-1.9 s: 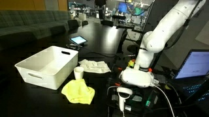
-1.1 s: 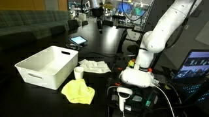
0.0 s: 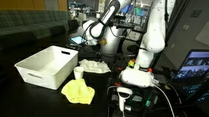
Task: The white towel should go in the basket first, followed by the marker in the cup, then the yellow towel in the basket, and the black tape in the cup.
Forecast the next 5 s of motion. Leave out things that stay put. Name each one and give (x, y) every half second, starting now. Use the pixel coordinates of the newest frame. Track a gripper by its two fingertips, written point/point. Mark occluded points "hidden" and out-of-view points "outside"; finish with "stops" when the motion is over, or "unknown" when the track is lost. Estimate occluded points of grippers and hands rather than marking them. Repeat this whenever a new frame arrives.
white towel: (95, 66) (95, 66) (95, 66) (95, 66) (94, 66) (93, 65) (91, 63) (90, 59) (94, 48) (82, 35) (72, 31)
gripper: (101, 58)/(101, 62) (102, 65)/(103, 69) (105, 67)/(105, 71) (104, 66)/(102, 71) (103, 65)/(101, 71) (101, 67)/(99, 71) (97, 67)/(97, 68) (97, 55)/(96, 55) (96, 38)/(96, 39) (88, 21)/(88, 22) (75, 15)/(75, 16)

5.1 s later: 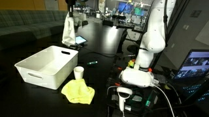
white towel: (70, 30) (57, 34) (51, 40) (48, 46) (49, 61) (50, 65) stops
gripper: (71, 15)/(71, 16) (56, 17)/(57, 18) (50, 23)/(51, 24) (43, 22)/(45, 23) (39, 19)/(48, 24) (52, 30)/(62, 35) (66, 41)/(73, 45) (75, 47)/(81, 50) (83, 53)/(86, 57) (88, 57)/(90, 62) (91, 59)/(92, 64)

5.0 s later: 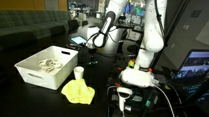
green marker: (92, 63) (92, 63) (92, 63) (92, 63) (92, 63) (92, 63) (92, 62) (92, 62) (92, 59) (93, 53) (90, 51)
gripper: (91, 59)/(92, 64) (92, 59)/(92, 64) (92, 61)/(92, 66) (91, 62)/(92, 66) (91, 61)/(91, 65) (90, 61)/(91, 65) (90, 61)/(91, 64) (90, 62)/(91, 63) (91, 62)/(91, 63) (92, 55)/(92, 56) (89, 46)/(89, 47)

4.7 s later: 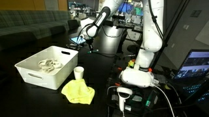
green marker: (93, 51) (88, 51) (83, 52) (79, 52) (78, 56) (75, 62) (74, 64) (75, 63) (75, 62) (73, 64) (73, 67)
gripper: (92, 52)/(92, 52) (86, 45)/(87, 46) (79, 47)/(80, 49) (77, 52)/(78, 53) (76, 56)/(76, 57) (72, 61)/(73, 63) (71, 66)/(72, 68) (73, 64)/(73, 66) (73, 61)/(74, 63) (71, 63)/(72, 65) (71, 66)/(72, 68)

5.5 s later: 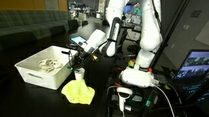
green marker: (73, 70) (74, 70) (77, 72) (80, 74) (80, 74) (80, 74) (80, 74) (80, 74) (80, 74) (80, 74) hidden
gripper: (72, 69)/(72, 71) (72, 70)/(73, 71) (74, 67)/(75, 70) (79, 61)/(82, 68) (85, 61)/(90, 67) (86, 53)/(93, 58) (77, 48)/(86, 53) (64, 49)/(76, 54) (63, 58)/(75, 60) (63, 65)/(76, 66) (64, 74)/(78, 74)

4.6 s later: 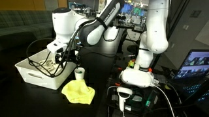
gripper: (63, 67)/(76, 67) (64, 76)/(78, 76) (67, 85)/(80, 85) (70, 91)/(82, 90) (67, 96)/(80, 96) (67, 99)/(80, 98) (67, 97)/(79, 97) (68, 95)/(80, 96) (72, 95)/(80, 96) (75, 95)/(77, 95) (75, 90)/(77, 91)

